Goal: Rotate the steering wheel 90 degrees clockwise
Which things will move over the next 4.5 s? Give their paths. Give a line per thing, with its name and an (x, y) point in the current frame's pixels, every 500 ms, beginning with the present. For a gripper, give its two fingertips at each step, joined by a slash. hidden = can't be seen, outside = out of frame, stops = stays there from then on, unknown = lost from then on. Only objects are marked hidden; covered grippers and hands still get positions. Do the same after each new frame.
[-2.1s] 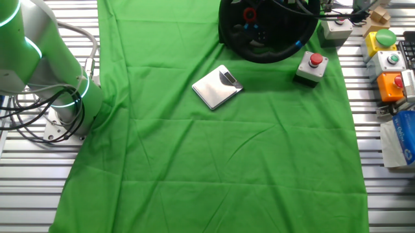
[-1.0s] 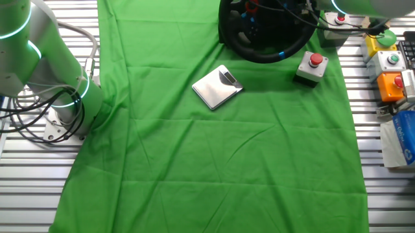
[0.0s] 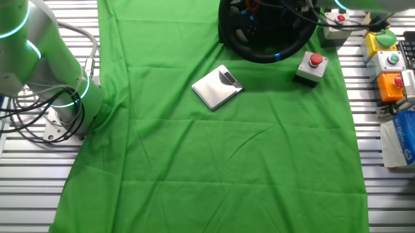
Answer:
gripper: outside outside (290, 5)/(290, 5) (289, 17)/(289, 17) (290, 17)/(290, 17) (289, 18)/(289, 18) (290, 20)/(290, 20) (289, 43)/(289, 43) (285, 72)/(285, 72) (285, 74)/(285, 74)

